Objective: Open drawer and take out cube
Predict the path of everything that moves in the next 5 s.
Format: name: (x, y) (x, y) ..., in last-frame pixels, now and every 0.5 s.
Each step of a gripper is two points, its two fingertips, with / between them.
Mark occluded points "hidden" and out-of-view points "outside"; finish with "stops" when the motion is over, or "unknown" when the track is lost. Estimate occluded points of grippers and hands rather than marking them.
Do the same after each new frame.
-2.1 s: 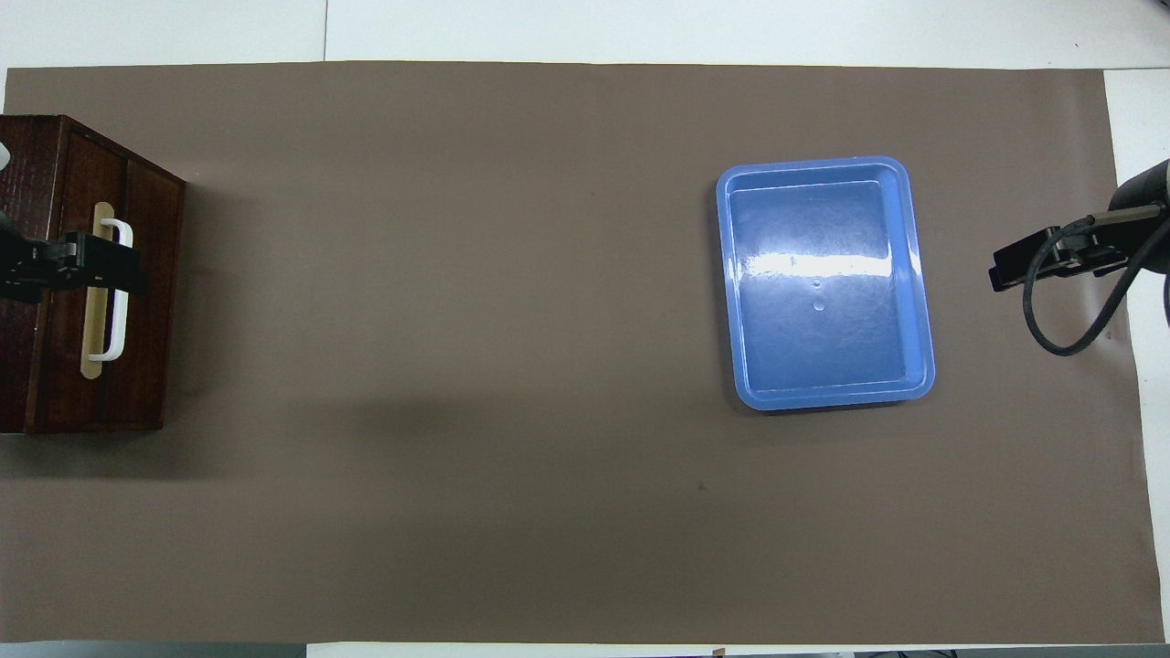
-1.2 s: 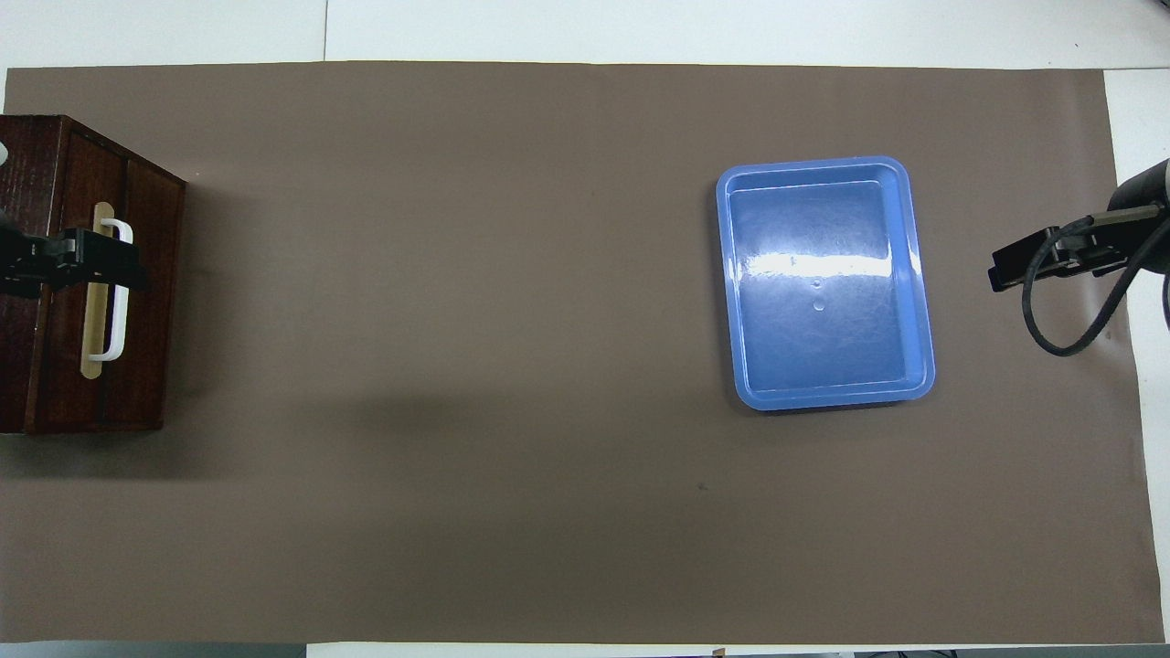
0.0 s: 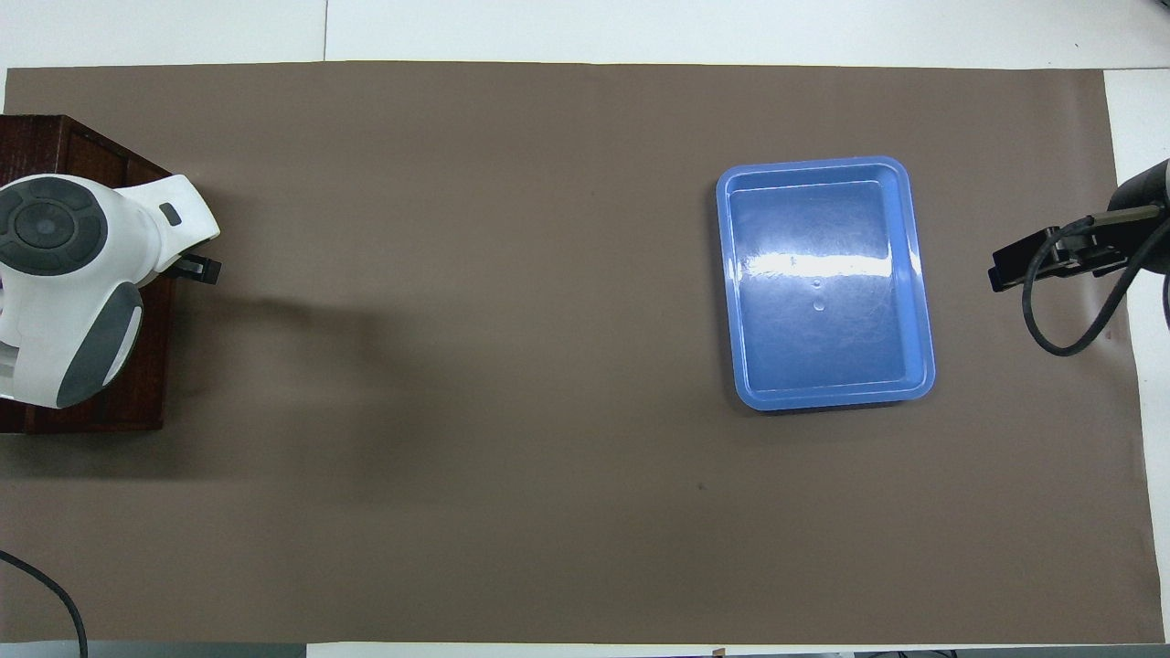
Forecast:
wooden drawer with white handle: (55, 283) (55, 283) (107, 283) (138, 283) stops
yellow cube: hidden hidden hidden hidden (128, 302) (128, 302) (128, 302) (128, 302) (128, 302) (119, 265) (320, 256)
robot's left gripper: (188, 263)/(104, 241) (196, 282)/(116, 258) (307, 273)/(231, 257) (318, 273)/(241, 260) (257, 217)/(171, 232) (139, 203)/(84, 269) (107, 241)/(81, 317) (91, 254)/(79, 331) (110, 265)/(103, 325) (92, 229)/(82, 277) (311, 226)/(311, 275)
robot's right gripper: (1092, 264)/(999, 278) (1087, 263)/(994, 278) (1087, 263)/(993, 278) (1092, 265)/(999, 278) (1098, 264)/(1005, 276) (1081, 269)/(989, 278) (1000, 312)/(917, 292) (874, 349)/(807, 303) (744, 357)/(700, 290) (657, 370)/(629, 295) (598, 378)/(577, 304)

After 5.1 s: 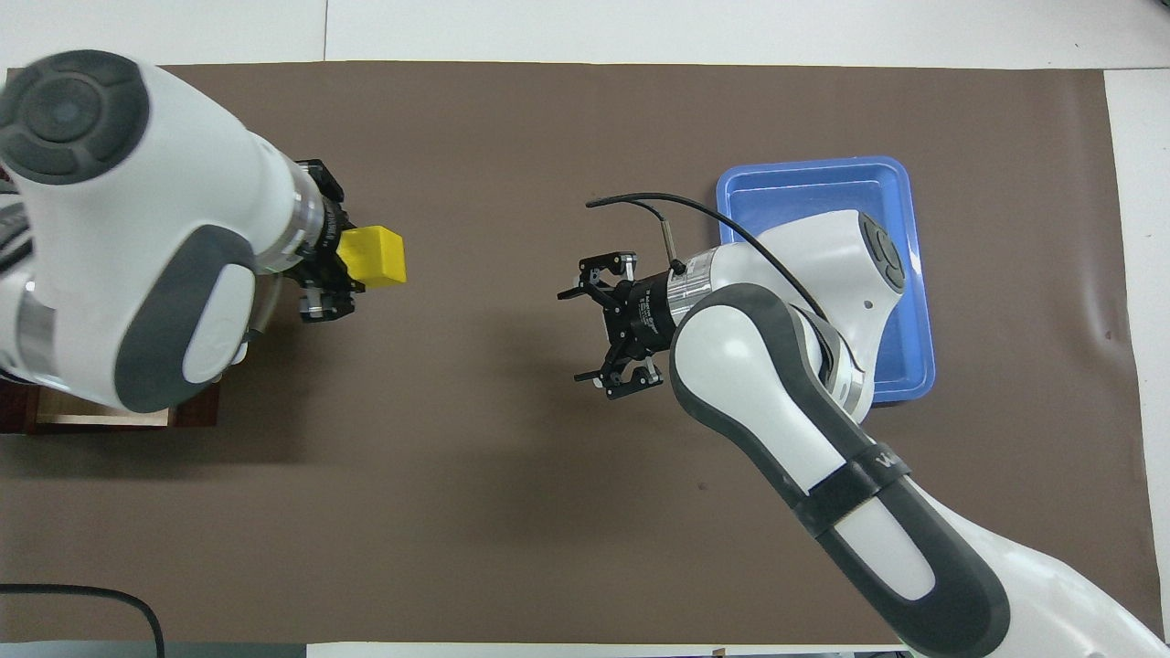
wooden drawer with white handle: (137, 283) (137, 283) (137, 283) (137, 283) (137, 283) (137, 283) (137, 283) (137, 283) (73, 285) (52, 285) (55, 285)
yellow cube: (373, 256) (484, 313) (501, 332) (517, 338) (516, 337) (514, 325) (569, 278) (674, 227) (781, 265) (812, 291) (810, 302)
robot's left gripper: (351, 232)/(356, 281) (457, 293)/(466, 336) (482, 310)/(491, 353) (492, 319)/(501, 362) (483, 314)/(492, 357) (483, 313)/(492, 356) (412, 268)/(427, 343) (255, 221)/(253, 294) (114, 212)/(101, 286) (128, 212)/(109, 285) (196, 175)/(150, 247)
robot's right gripper: (583, 373)/(566, 299) (537, 370)/(525, 295) (532, 359)/(522, 286) (523, 365)/(513, 292) (515, 358)/(508, 311) (514, 356)/(507, 314) (546, 315)/(542, 272) (754, 242)/(754, 201) (808, 297)/(805, 259) (805, 317)/(802, 281) (811, 331)/(806, 274)

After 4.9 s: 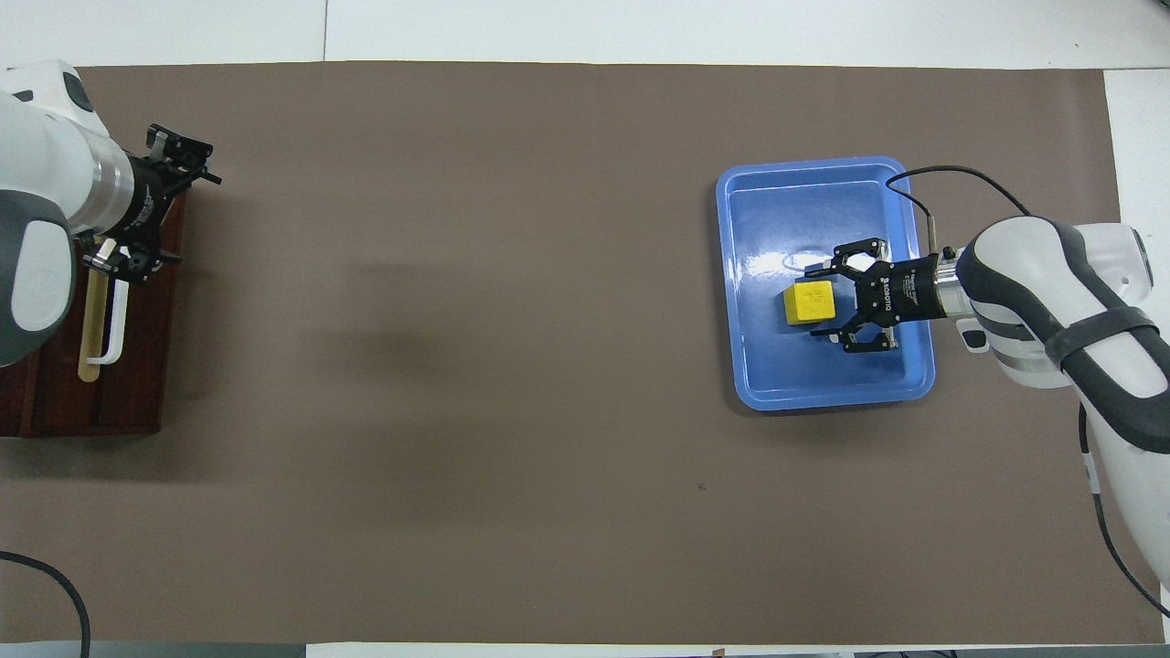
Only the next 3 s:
robot's left gripper: (204, 174)/(167, 248) (169, 233)/(78, 272) (168, 288)/(70, 303) (152, 315)/(51, 323) (144, 326)/(40, 333) stops
robot's right gripper: (808, 327)/(804, 279) (822, 330)/(812, 266) (862, 312)/(829, 244) (932, 276)/(857, 246) (1075, 290)/(978, 294) (1112, 305)/(1013, 316) (1121, 302)/(1020, 313)

